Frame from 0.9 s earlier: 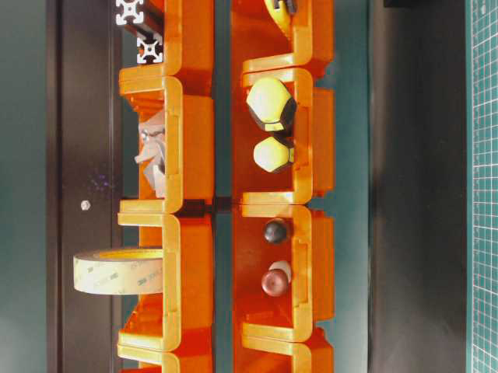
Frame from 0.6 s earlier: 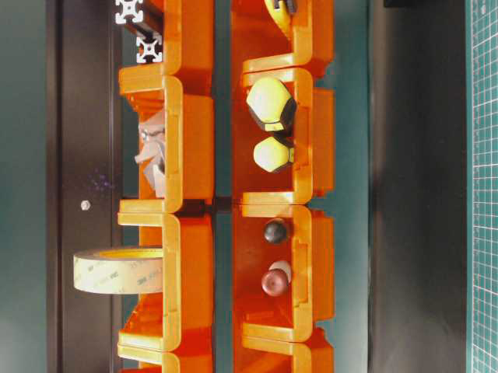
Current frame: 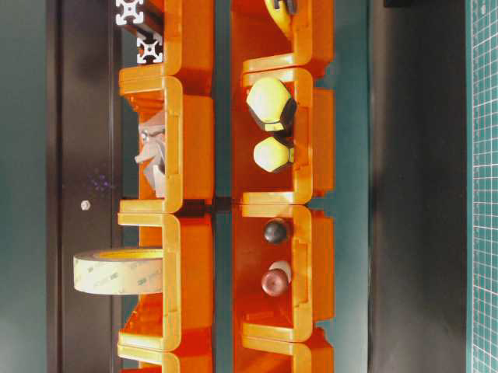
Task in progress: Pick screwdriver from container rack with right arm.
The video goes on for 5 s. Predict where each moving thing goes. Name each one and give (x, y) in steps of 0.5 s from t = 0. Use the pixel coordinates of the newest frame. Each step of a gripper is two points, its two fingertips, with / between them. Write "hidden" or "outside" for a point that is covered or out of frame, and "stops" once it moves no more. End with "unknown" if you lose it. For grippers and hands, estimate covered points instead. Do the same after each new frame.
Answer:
large yellow and black screwdriver: (272, 107) (272, 107) (272, 107) (272, 107) (272, 107) (271, 108) (270, 108) (267, 107) (224, 114) (148, 102) (77, 64)
black robot gripper: outside outside (185, 26)/(253, 0) (191, 68)/(263, 44) (208, 91)/(276, 71) (226, 106)/(289, 92) (241, 118)/(298, 108) (242, 116)/(295, 105) (186, 113)/(235, 110) (85, 91)/(133, 92) outside

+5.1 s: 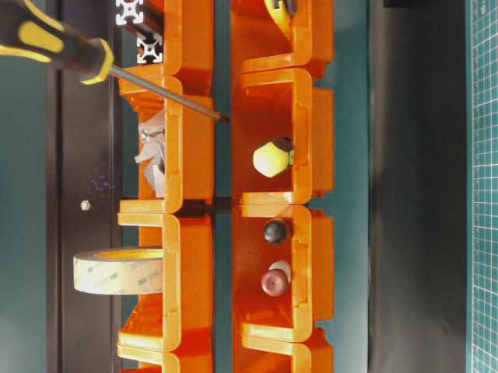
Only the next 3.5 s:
large yellow and black screwdriver: (62, 50) (62, 91) (267, 140) (404, 174) (433, 197) (469, 174) hidden (496, 89)
black robot gripper: outside outside outside (339, 149)/(412, 122) (376, 174)/(446, 144) (430, 151)/(495, 115) (496, 126)/(496, 81) (493, 125)/(496, 71)

